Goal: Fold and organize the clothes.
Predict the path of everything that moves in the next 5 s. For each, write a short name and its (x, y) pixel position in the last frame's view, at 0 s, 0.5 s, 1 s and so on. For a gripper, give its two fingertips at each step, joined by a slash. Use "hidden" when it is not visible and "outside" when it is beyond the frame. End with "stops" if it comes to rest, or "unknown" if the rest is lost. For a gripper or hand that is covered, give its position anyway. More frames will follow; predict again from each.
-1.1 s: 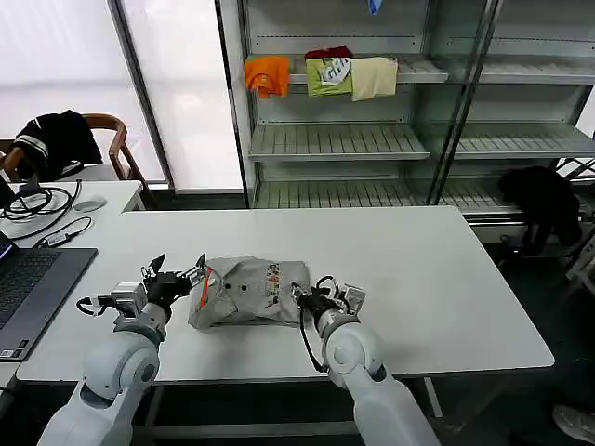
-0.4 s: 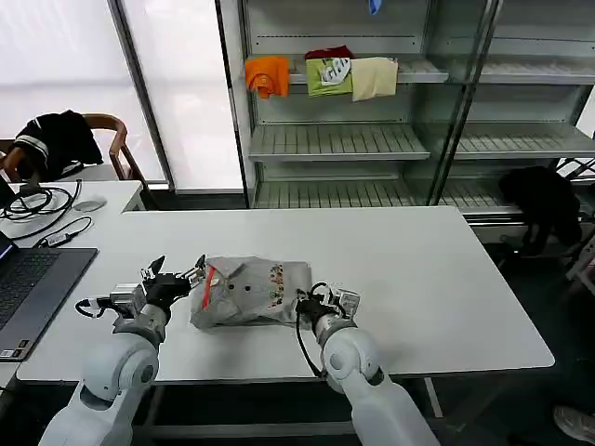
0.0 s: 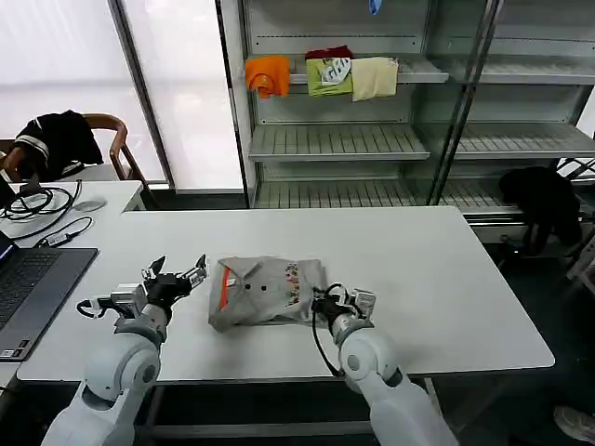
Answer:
folded gray polo shirt: (268, 292) (317, 286) (333, 286) stops
robot's left gripper: (168, 255)/(203, 253) (176, 257)/(210, 255) (183, 261)/(217, 259) (192, 270)/(225, 268) (194, 280)/(227, 278) (195, 285)/(228, 283) (195, 287)/(228, 284) (187, 289)/(221, 286) (178, 298)/(213, 294) (175, 304)/(210, 300) (177, 307)/(212, 303)
robot's right gripper: (316, 284)/(316, 284) (348, 281)/(376, 283) (375, 271)/(405, 270) (360, 279)/(393, 275) (345, 292)/(377, 288) (346, 303)/(377, 300) (349, 295)/(381, 293) (316, 268)/(348, 261) (290, 256)/(320, 246) (286, 256)/(314, 249) (287, 265)/(315, 258)

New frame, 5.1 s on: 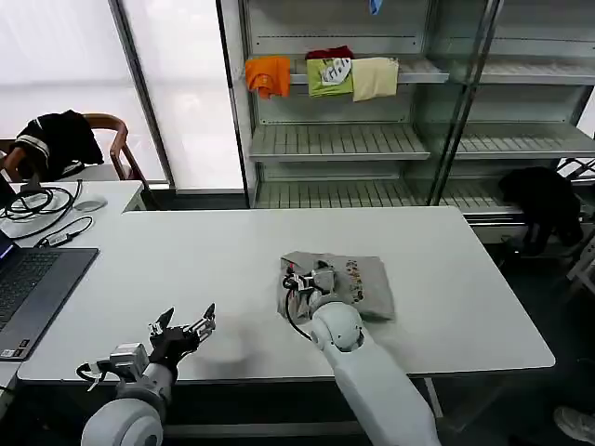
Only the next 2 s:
robot's left gripper: (178, 307)/(212, 303) (174, 300)/(210, 296) (170, 288)/(206, 284) (167, 279)/(203, 275) (168, 277)/(204, 274)
robot's right gripper: (288, 264)/(315, 258) (307, 238)/(337, 233) (384, 242)/(417, 241) (449, 258)/(486, 260) (459, 262)/(497, 264)

